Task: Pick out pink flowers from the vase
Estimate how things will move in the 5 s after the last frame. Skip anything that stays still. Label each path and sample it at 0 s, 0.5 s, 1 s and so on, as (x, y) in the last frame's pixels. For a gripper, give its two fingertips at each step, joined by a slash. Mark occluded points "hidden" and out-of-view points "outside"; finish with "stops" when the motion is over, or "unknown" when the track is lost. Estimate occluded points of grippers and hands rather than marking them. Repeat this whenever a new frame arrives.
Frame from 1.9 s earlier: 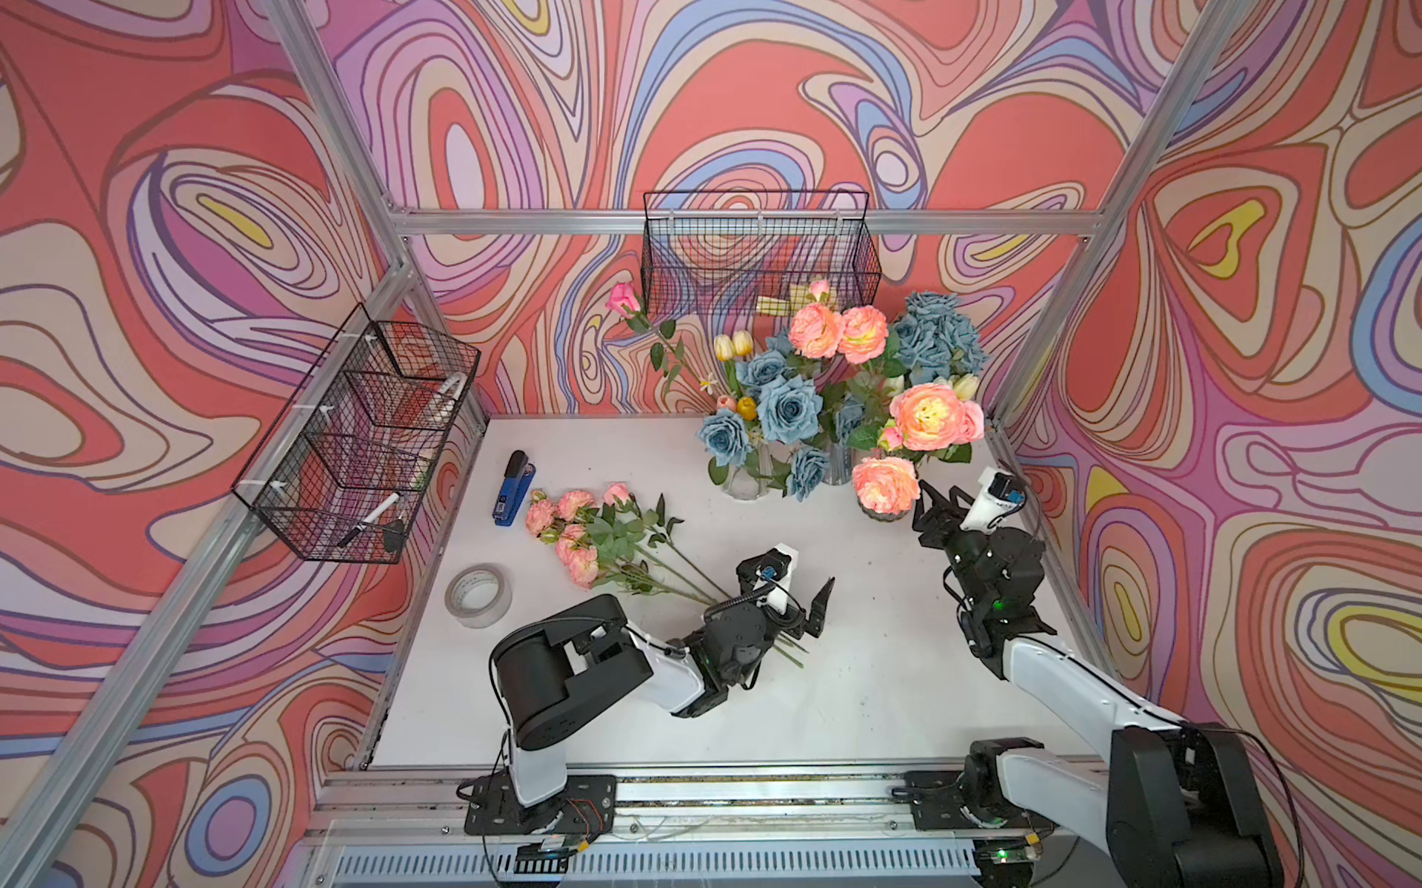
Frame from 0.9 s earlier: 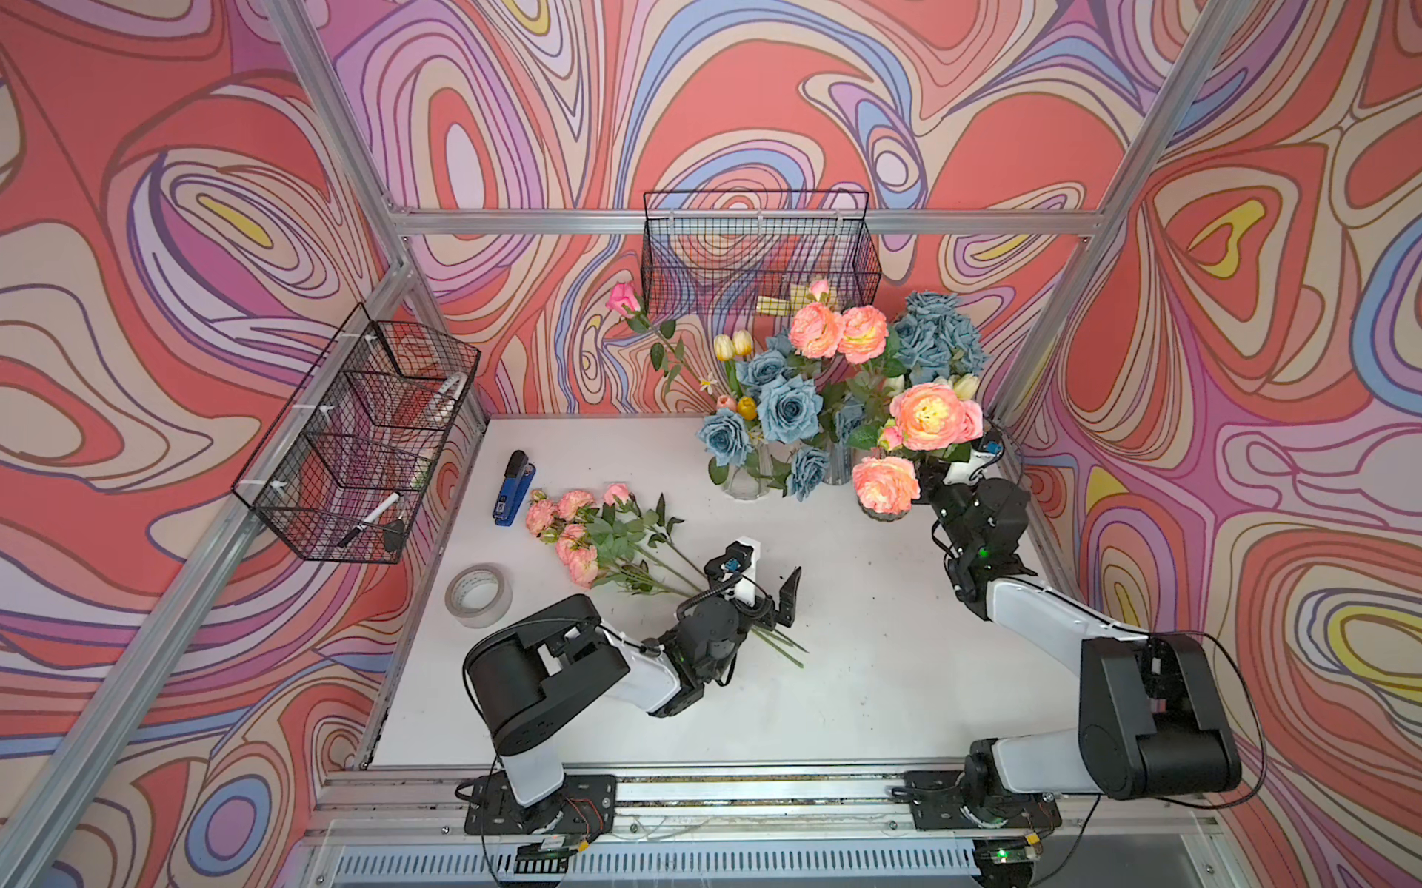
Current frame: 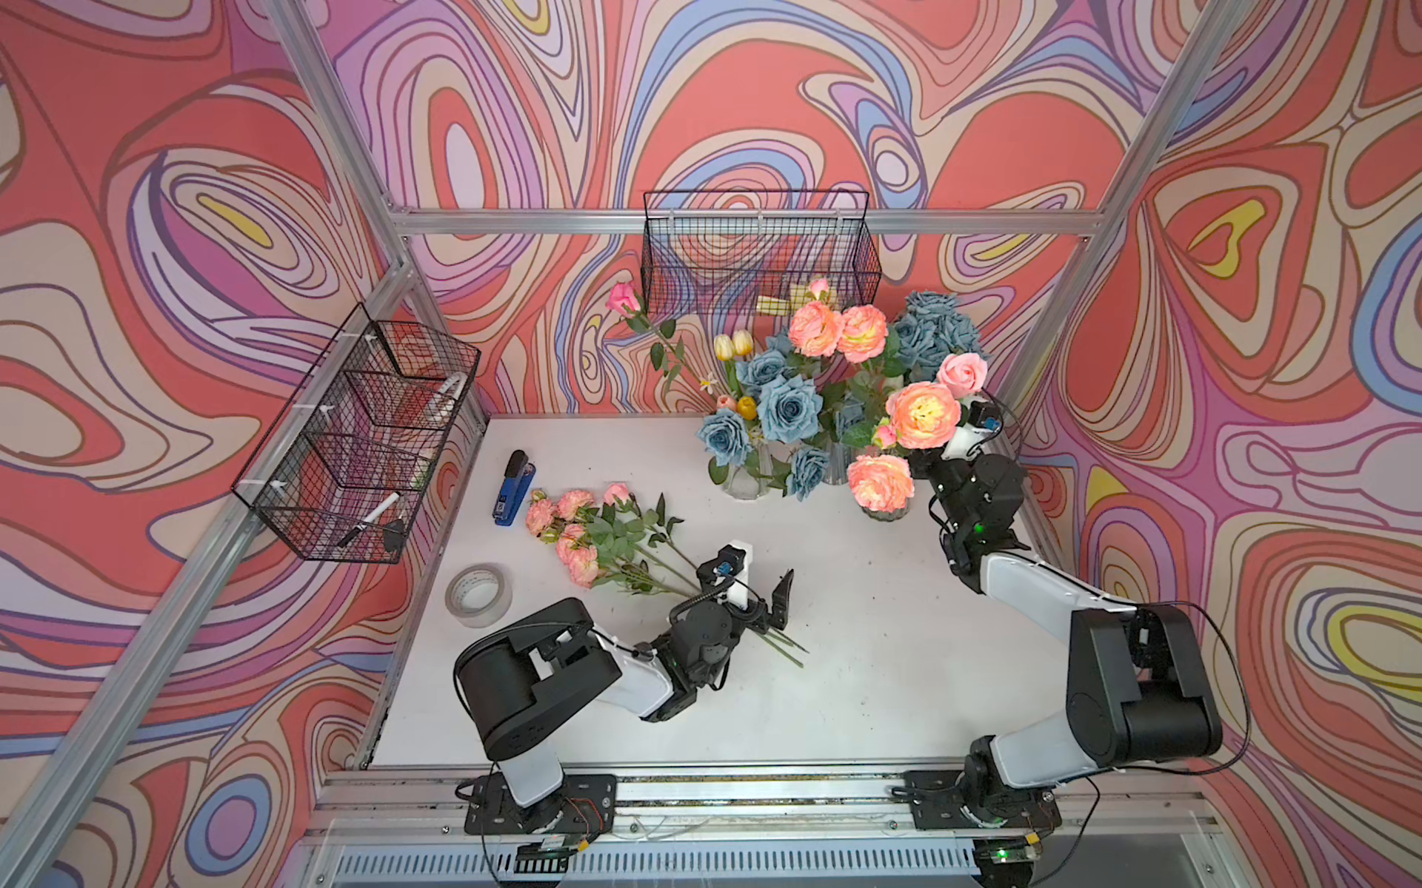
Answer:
pale pink rose: (944, 406) (943, 405) (938, 412) (943, 405) (967, 384) (985, 363) (1004, 348) (1045, 325) (1113, 307) (1127, 342) (1091, 416)
peach-pink peony stem: (902, 446) (884, 435) (857, 421) (896, 445) (891, 447) (905, 452) (926, 453) stops
robot's left gripper: (738, 551)/(792, 571) (738, 549)/(791, 569) (737, 550)/(791, 570) (737, 551)/(790, 571) (735, 551)/(789, 570) (734, 551)/(788, 570) (733, 550)/(787, 569) (733, 550)/(787, 569) (745, 533)/(800, 554) (754, 534)/(808, 559) (778, 537)/(826, 574)
robot's right gripper: (908, 417)/(927, 418) (904, 412)/(927, 413) (898, 413)/(928, 415) (906, 416)/(922, 417) (923, 393)/(930, 393) (935, 370)/(939, 370) (955, 353)/(958, 353) (982, 325)/(986, 325) (1031, 306)/(1036, 306) (1083, 319)/(1088, 320) (1023, 429)/(1027, 430)

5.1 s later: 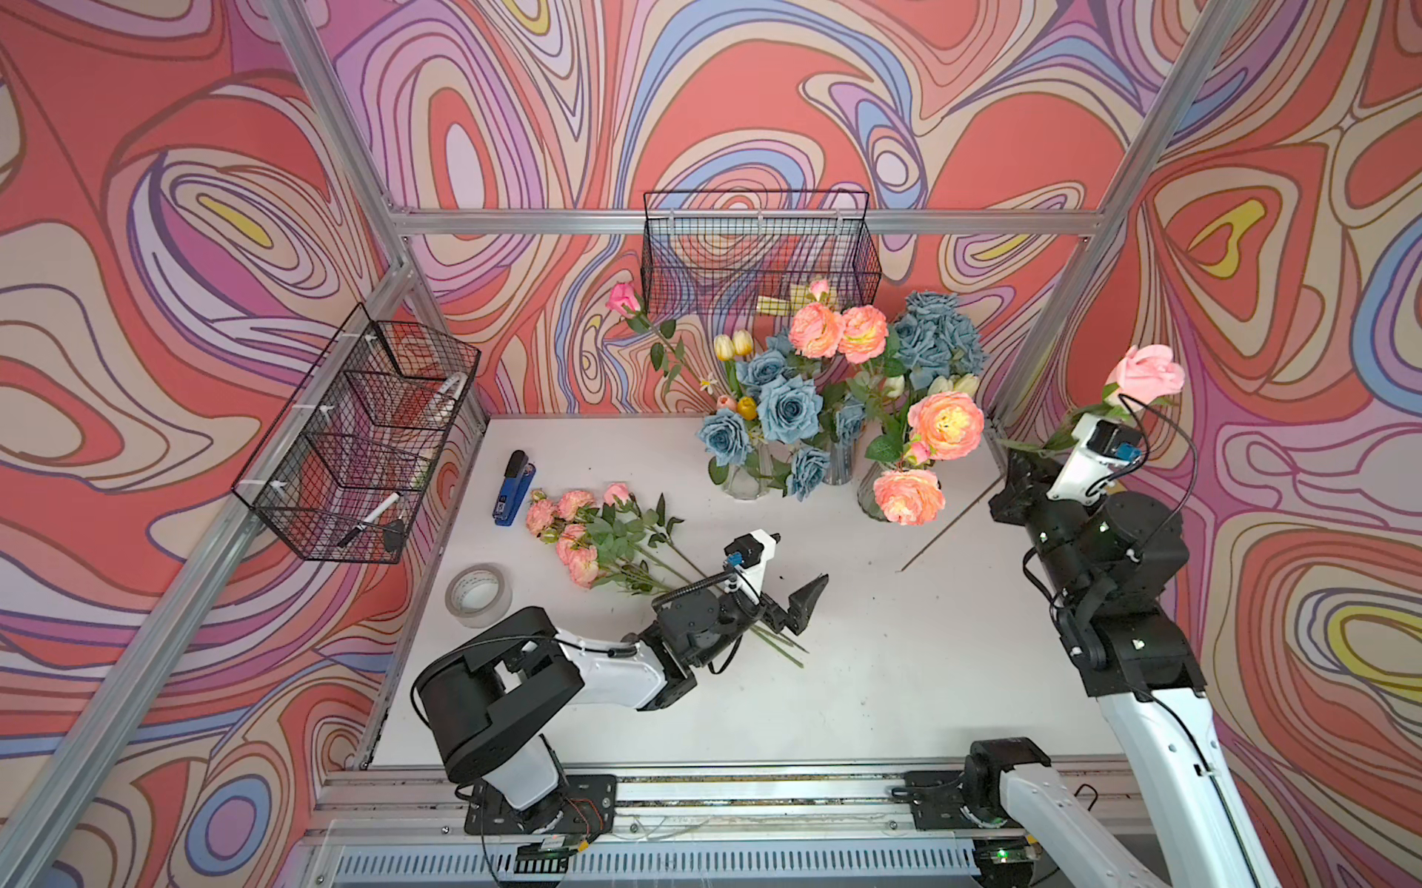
pale pink rose: (1087, 426) (1054, 479) (1049, 507) (1050, 519) (1042, 508) (1030, 487) (1024, 469) (988, 446) (954, 437) (932, 436) (926, 435)
robot's left gripper: (781, 537)/(827, 576) (810, 556)/(839, 609) (829, 563)/(847, 620) (857, 558)/(868, 617) (878, 557)/(887, 611) (902, 534)/(912, 588) (919, 532)/(924, 567) (918, 542)/(920, 559) (879, 531)/(883, 547) (876, 531)/(877, 537) (876, 532)/(876, 535)
robot's right gripper: (1012, 444)/(1016, 444) (973, 501)/(976, 500) (948, 521)/(951, 519) (941, 535)/(943, 533) (933, 524)/(935, 522) (923, 504)/(924, 502) (920, 492)/(921, 490) (888, 481)/(889, 478) (864, 480)/(865, 477) (845, 485)/(847, 482) (845, 489)/(850, 477)

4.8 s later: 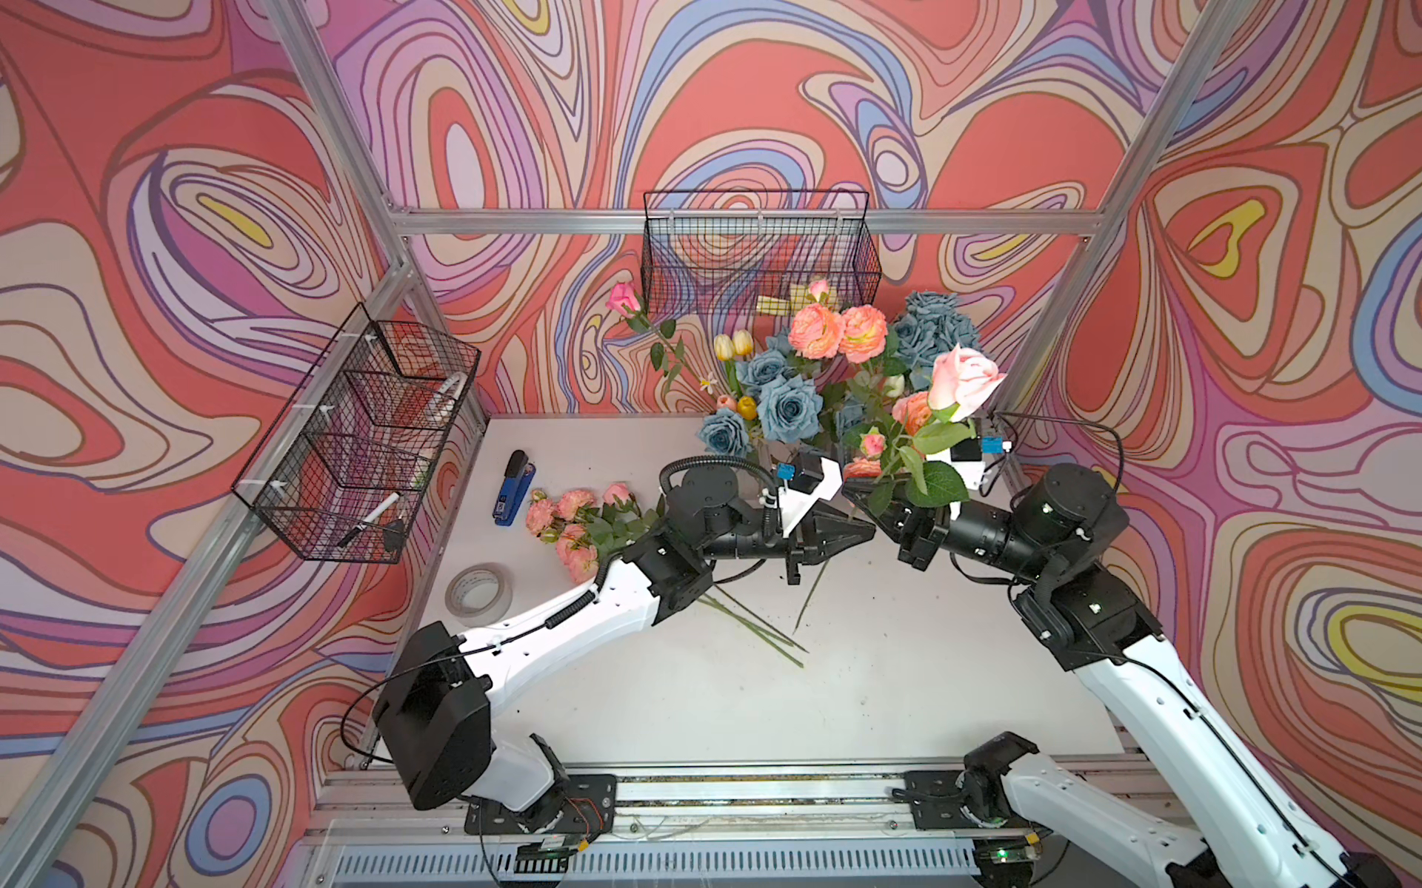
pale pink rose: (927, 437) (924, 431) (872, 413) (813, 400) (749, 393) (684, 399) (621, 413) (582, 446) (579, 471) (593, 488) (604, 502)
peach-pink peony stem: (902, 453) (904, 451) (909, 447) (909, 446) (909, 446) (910, 445) (938, 454) stops
robot's left gripper: (875, 532)/(876, 535) (872, 528)/(873, 531) (847, 508)/(848, 511) (808, 489)/(809, 491) (768, 477)/(770, 479) (725, 474)/(727, 475) (680, 476)/(682, 476) (642, 497)/(644, 496) (639, 518)/(640, 517) (653, 526)/(654, 525) (662, 535)/(663, 533)
robot's right gripper: (844, 486)/(846, 482) (842, 496)/(856, 469) (847, 496)/(863, 460) (838, 501)/(848, 465) (838, 502)/(841, 463) (821, 485)/(824, 447) (709, 494)/(725, 455) (710, 525)/(733, 493) (752, 563)/(776, 538) (769, 585)/(794, 562) (774, 607)/(799, 588)

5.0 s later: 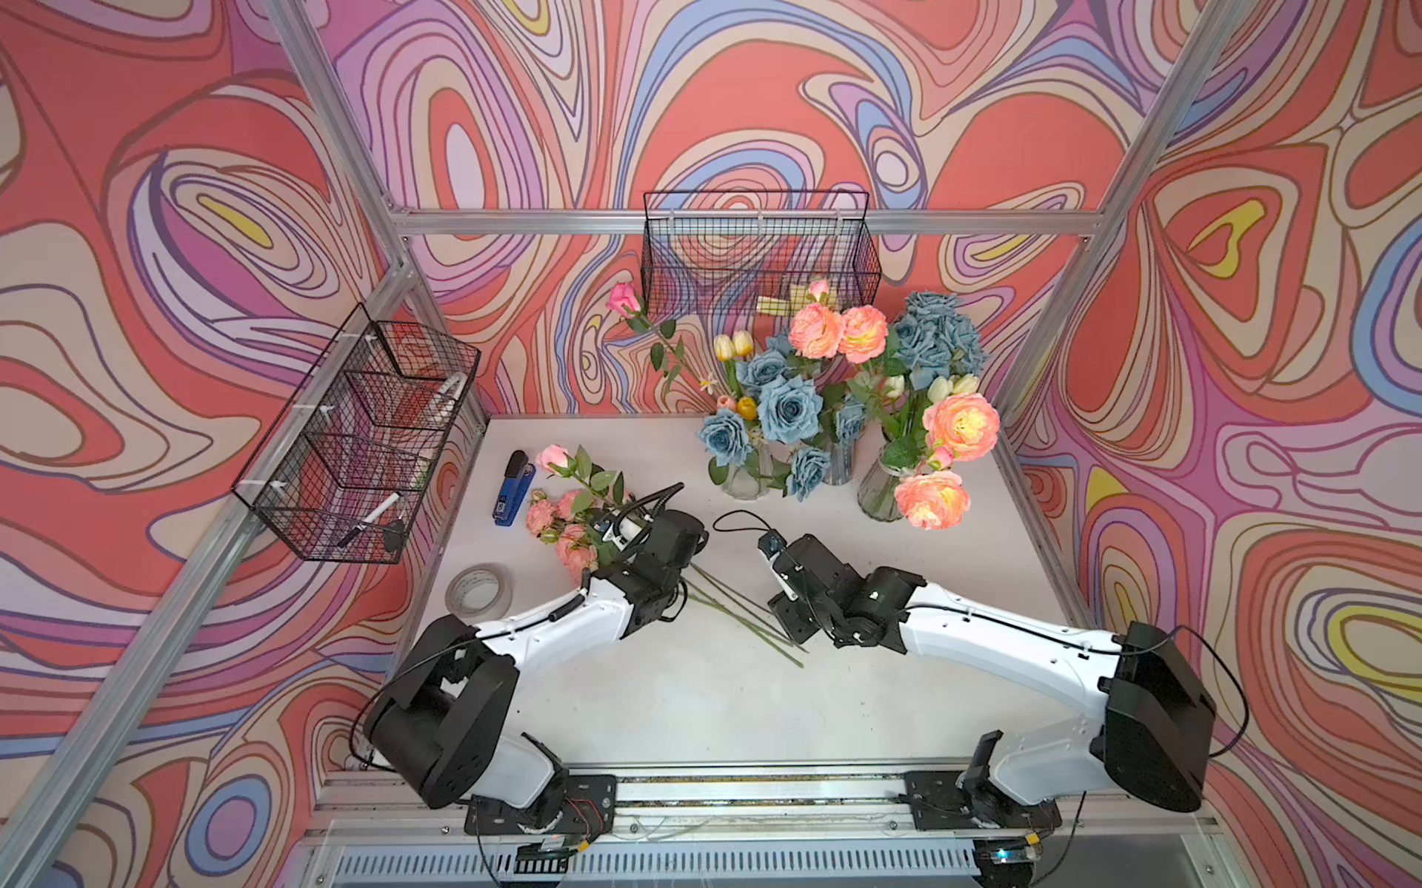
pale pink rose: (604, 502) (610, 506) (615, 514) (618, 525) stops
robot's left gripper: (662, 535)/(663, 533) (666, 545)/(667, 543) (667, 540)/(668, 538) (669, 554)/(670, 552) (670, 566)/(672, 564) (668, 572)/(672, 564) (668, 571)/(674, 561) (667, 568)/(674, 555) (657, 578)/(665, 564) (659, 567)/(671, 549) (675, 551)/(706, 517)
robot's right gripper: (774, 607)/(800, 588) (791, 622)/(818, 604) (795, 612)/(823, 601) (793, 612)/(820, 605) (792, 611)/(818, 606) (794, 608)/(821, 604) (800, 602)/(827, 601) (805, 598)/(837, 600) (804, 603)/(838, 603) (808, 590)/(846, 590) (807, 586)/(853, 590)

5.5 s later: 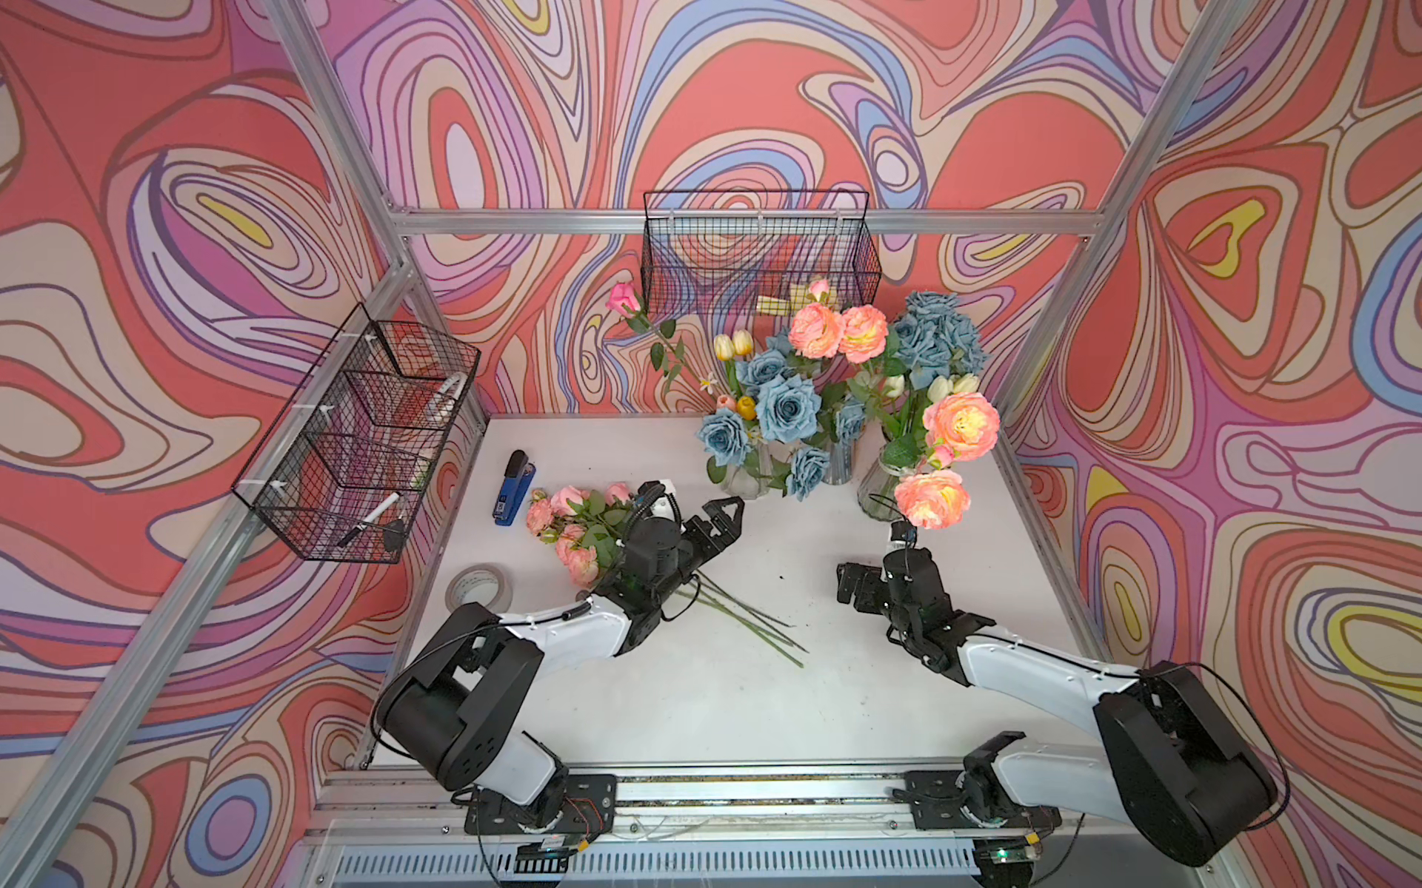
peach-pink peony stem: (938, 460) (938, 460) (938, 460) (938, 460) (938, 460) (938, 460) (938, 460) (938, 460) (938, 460) (934, 457) (914, 436)
robot's right gripper: (840, 568)/(890, 575) (856, 536)/(907, 543) (864, 503)/(917, 506) (871, 504)/(924, 506) (872, 475)/(924, 479) (897, 456)/(943, 463) (893, 446)/(932, 451) (895, 429)/(929, 434) (900, 440)/(924, 443) (905, 437)/(918, 438) (910, 430)/(915, 430)

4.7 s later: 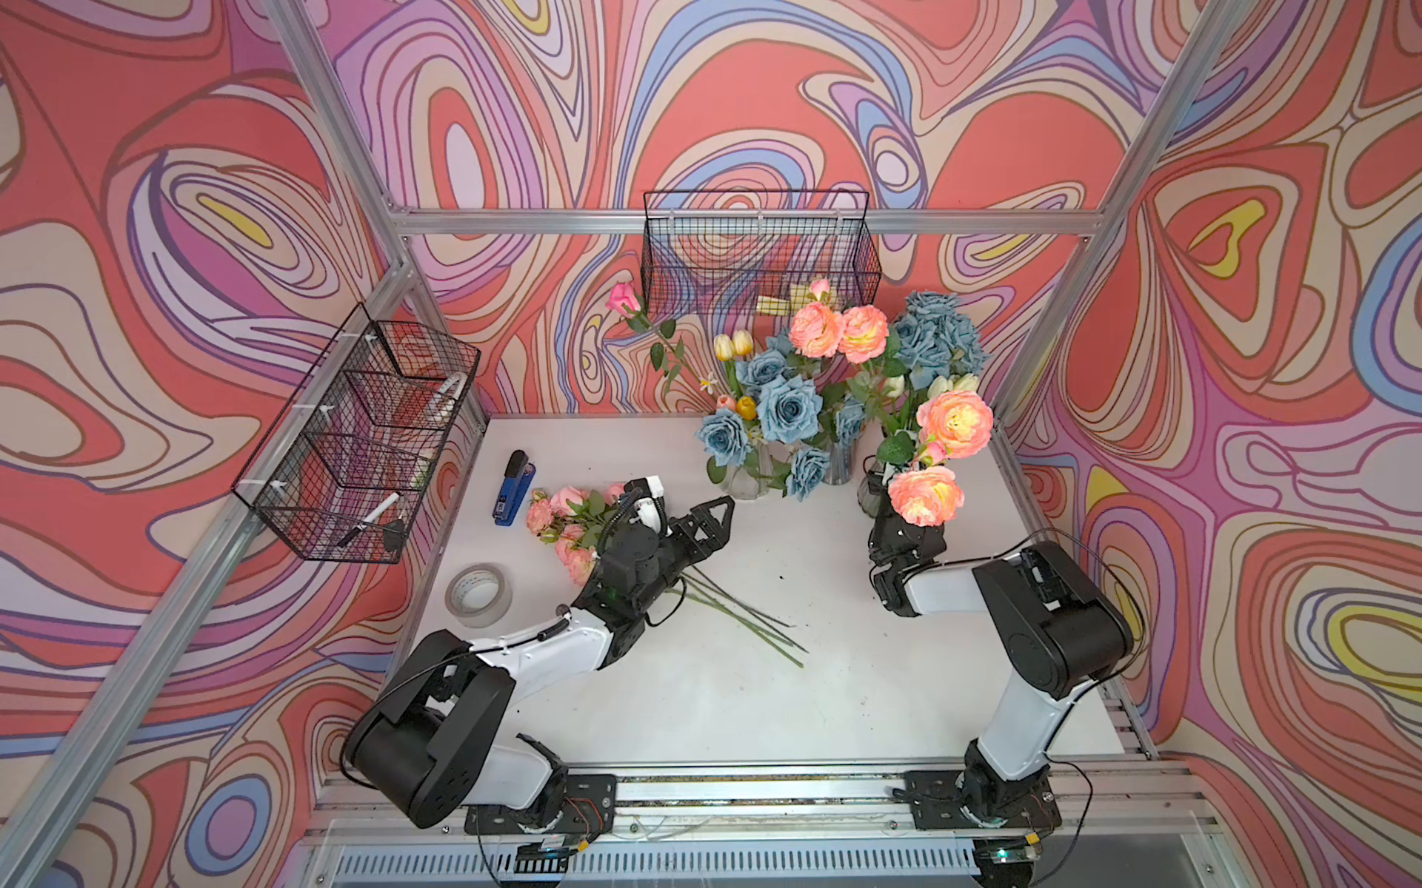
peach-pink peony stem: (931, 455) (903, 424) (919, 418) (972, 408) (1059, 389) (1158, 372) (1133, 351) (1078, 329) (1012, 322) (956, 309) (949, 306)
robot's left gripper: (699, 516)/(731, 499) (698, 515)/(730, 498) (697, 514)/(729, 498) (697, 513)/(731, 500) (705, 506)/(740, 502) (710, 496)/(745, 501) (728, 500)/(758, 519) (751, 496)/(772, 525) (776, 485)/(788, 518) (779, 488)/(793, 515) (788, 469)/(797, 487)
robot's right gripper: (908, 435)/(918, 436) (916, 423)/(920, 424) (929, 411)/(933, 411) (945, 395)/(949, 396) (957, 388)/(962, 388) (993, 377)/(998, 377) (978, 378)/(983, 378) (907, 425)/(911, 424) (851, 453)/(852, 451) (818, 451)/(819, 450) (810, 446)/(811, 445)

